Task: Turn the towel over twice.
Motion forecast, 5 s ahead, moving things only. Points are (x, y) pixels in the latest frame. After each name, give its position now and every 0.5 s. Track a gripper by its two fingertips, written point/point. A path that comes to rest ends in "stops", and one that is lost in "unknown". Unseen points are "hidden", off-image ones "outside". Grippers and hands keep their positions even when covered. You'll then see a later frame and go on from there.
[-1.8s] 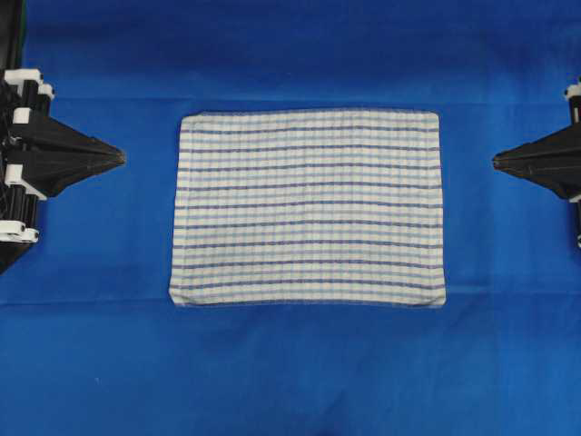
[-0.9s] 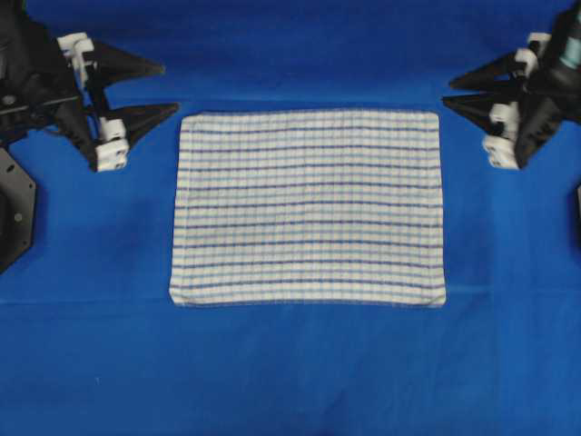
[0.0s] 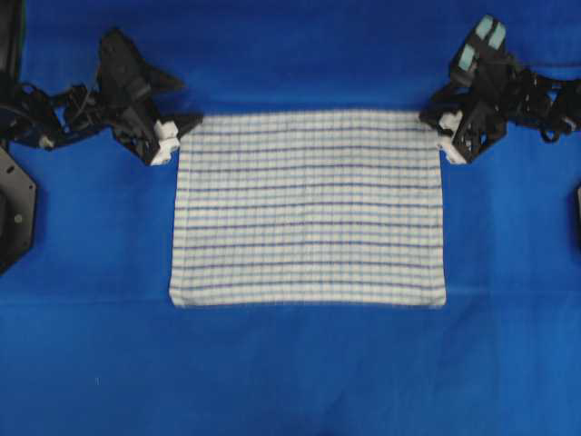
blue-striped white towel: (309, 207) (310, 183) (312, 158) (316, 102) (321, 64) (322, 83) (322, 122) (316, 172) (314, 186) (313, 191) (312, 192)
robot's left gripper: (180, 83)/(202, 119) (189, 106)/(191, 110) (194, 81)/(196, 85) outside outside outside (197, 168)/(197, 173) (196, 262)/(195, 267) (192, 277)/(191, 282) (196, 262)/(191, 294) (194, 216)/(185, 270)
robot's right gripper: (420, 129)/(442, 96) (426, 118)/(434, 105) (427, 91)/(437, 78) outside outside outside (453, 170)/(457, 154) (441, 267)/(443, 251) (440, 278)/(442, 262) (433, 287)/(435, 256) (443, 256)/(438, 199)

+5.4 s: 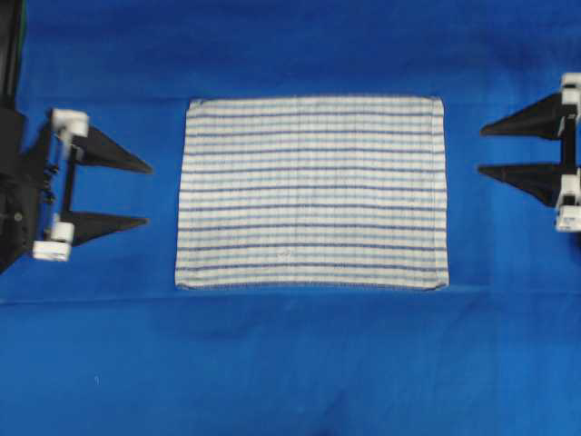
blue-striped white towel: (312, 192) (312, 192) (312, 192) (312, 192) (312, 192) (312, 191) (312, 190) (311, 170) (307, 90) (310, 42) (311, 64)
robot's left gripper: (151, 169)/(145, 226) (119, 155)/(114, 212) (125, 145)/(123, 202) (158, 101)/(171, 148) (187, 76)/(207, 115) (193, 79)/(214, 114) (202, 101)/(204, 105) (197, 82)/(200, 86) outside outside (166, 16)/(169, 22)
robot's right gripper: (482, 186)/(485, 124) (489, 181)/(494, 122) (479, 174)/(487, 117) (442, 123)/(464, 78) (424, 114)/(451, 77) (424, 117)/(450, 82) (431, 106)/(440, 94) (433, 82)/(442, 70) outside outside (478, 33)/(488, 17)

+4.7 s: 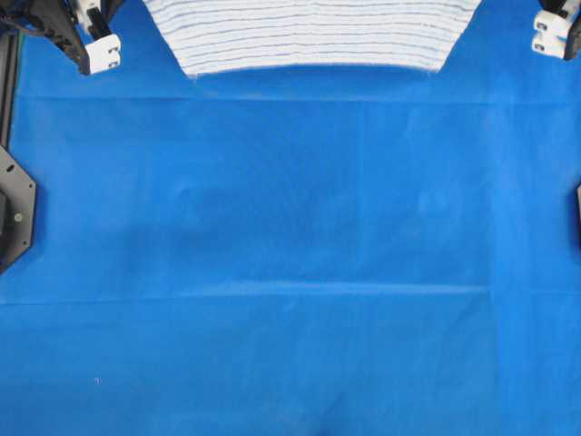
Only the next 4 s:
blue-striped white towel: (311, 29) (311, 86) (311, 142) (309, 167) (308, 184) (307, 197) stops
robot's left gripper: outside (174, 87)/(175, 93) (186, 208)/(186, 214) (182, 277)/(181, 283) (181, 282)/(180, 287) (185, 264)/(176, 307) (170, 198)/(162, 249) (127, 119)/(127, 178) (108, 114)/(108, 175)
robot's right gripper: outside (469, 102)/(477, 87) (452, 210)/(457, 196) (446, 272)/(449, 257) (441, 280)/(444, 265) (428, 302)/(431, 250) (438, 224)/(438, 162) (494, 152)/(502, 80) (505, 145)/(516, 76)

